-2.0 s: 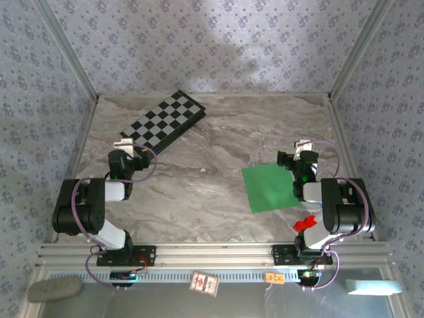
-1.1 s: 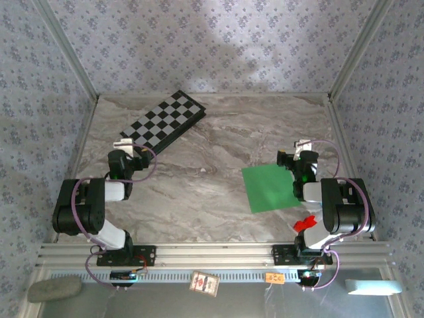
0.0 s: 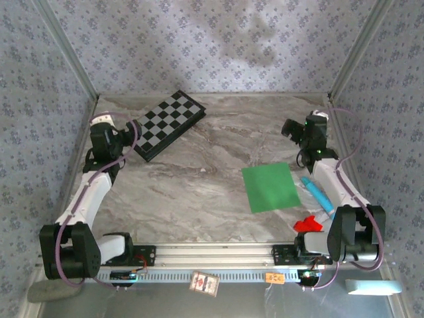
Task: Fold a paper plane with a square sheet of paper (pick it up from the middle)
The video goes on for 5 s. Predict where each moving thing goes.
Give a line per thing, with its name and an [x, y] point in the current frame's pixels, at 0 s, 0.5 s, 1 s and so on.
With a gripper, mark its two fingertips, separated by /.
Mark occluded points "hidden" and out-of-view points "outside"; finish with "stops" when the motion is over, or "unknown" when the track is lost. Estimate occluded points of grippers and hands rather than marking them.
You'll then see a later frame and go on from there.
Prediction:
green paper sheet: [271, 187] [271, 187] [271, 187] [236, 174] [221, 167] [220, 167] [215, 170] [213, 171] [210, 173] stops
robot's left gripper: [112, 132]/[133, 123] [138, 141]/[156, 132] [142, 143]/[160, 133] [140, 144]/[157, 134] [146, 152]/[164, 141] [167, 156]/[184, 146] [171, 158]/[189, 148] [179, 167]/[200, 161] [197, 171]/[217, 171] [201, 173]/[218, 175] [202, 174]/[218, 175]
robot's right gripper: [290, 125]/[312, 135] [259, 164]/[279, 173] [248, 172]/[267, 178] [217, 157]/[234, 165] [206, 142]/[223, 149] [223, 149]/[239, 154] [215, 160]/[232, 166] [230, 145]/[248, 156] [251, 140]/[268, 151] stops

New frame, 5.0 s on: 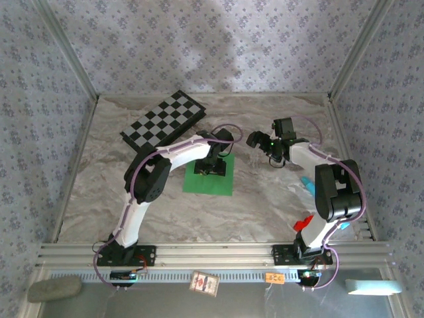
robot's left gripper: [202, 174]/[218, 175] [203, 173]/[213, 174] [219, 157]/[223, 156] [211, 172]/[214, 170] [209, 173]/[212, 172] [201, 174]/[210, 170] [199, 175]/[207, 172] stops
robot's right gripper: [250, 142]/[268, 152] [251, 142]/[268, 153] [249, 140]/[263, 151] [231, 157]/[239, 161] [223, 167]/[225, 168] [223, 169]/[226, 170] [221, 167]/[225, 169] [228, 158]/[232, 161] [224, 163]/[229, 166] [219, 165]/[223, 167] [217, 166]/[221, 168]

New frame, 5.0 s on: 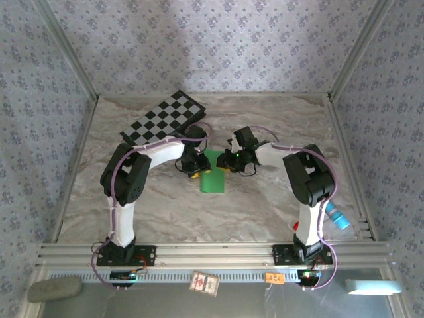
robot's left gripper: [199, 176]/[208, 173] [199, 176]/[208, 173] [196, 167]/[206, 163] [212, 163]/[214, 162] [211, 174]/[213, 173] [200, 176]/[202, 175] [205, 163]/[206, 162] [201, 170]/[202, 169] [197, 159]/[198, 158] [201, 163]/[202, 162] [191, 154]/[192, 153]

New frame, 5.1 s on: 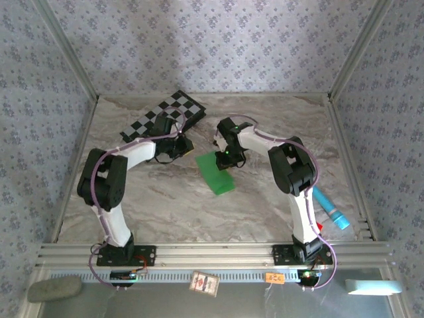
robot's left gripper: [192, 150]/[193, 149] [205, 163]/[206, 162] [214, 171]/[215, 170] [202, 186]/[203, 185] [213, 171]/[214, 171] [210, 180]/[211, 180] [212, 173]/[212, 172] [209, 183]/[210, 182] [198, 187]/[199, 187] [207, 165]/[210, 163] [211, 163]/[214, 161]
robot's right gripper: [222, 169]/[225, 169] [220, 164]/[223, 163] [220, 163]/[222, 162] [220, 162]/[223, 162] [220, 162]/[223, 162] [220, 162]/[223, 162] [221, 162]/[223, 163] [221, 163]/[224, 163] [223, 164]/[226, 165] [227, 154]/[236, 157] [230, 163]/[239, 168]

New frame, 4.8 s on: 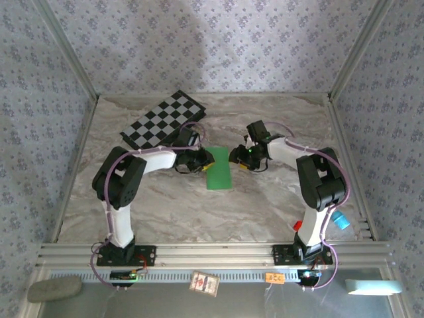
robot's right gripper: [231, 161]/[240, 166] [230, 165]/[238, 169] [227, 175]/[236, 179] [223, 181]/[231, 184] [225, 181]/[229, 183] [228, 181]/[229, 181] [231, 183]/[231, 183] [227, 177]/[227, 177] [218, 173]/[218, 173] stops

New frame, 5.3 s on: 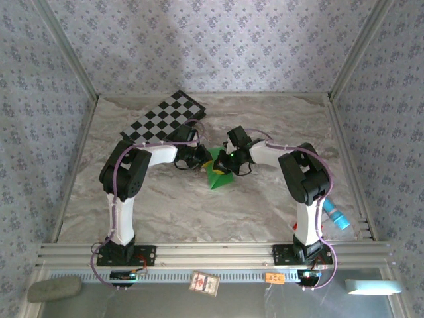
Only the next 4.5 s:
robot's left gripper: [210, 162]/[211, 161] [210, 162]/[211, 161] [210, 163]/[211, 161] [210, 163]/[211, 161] [210, 162]/[211, 161] [210, 159]/[212, 158] [195, 146]/[199, 143] [205, 164]/[206, 164] [210, 170]/[210, 170] [210, 171]/[210, 171]

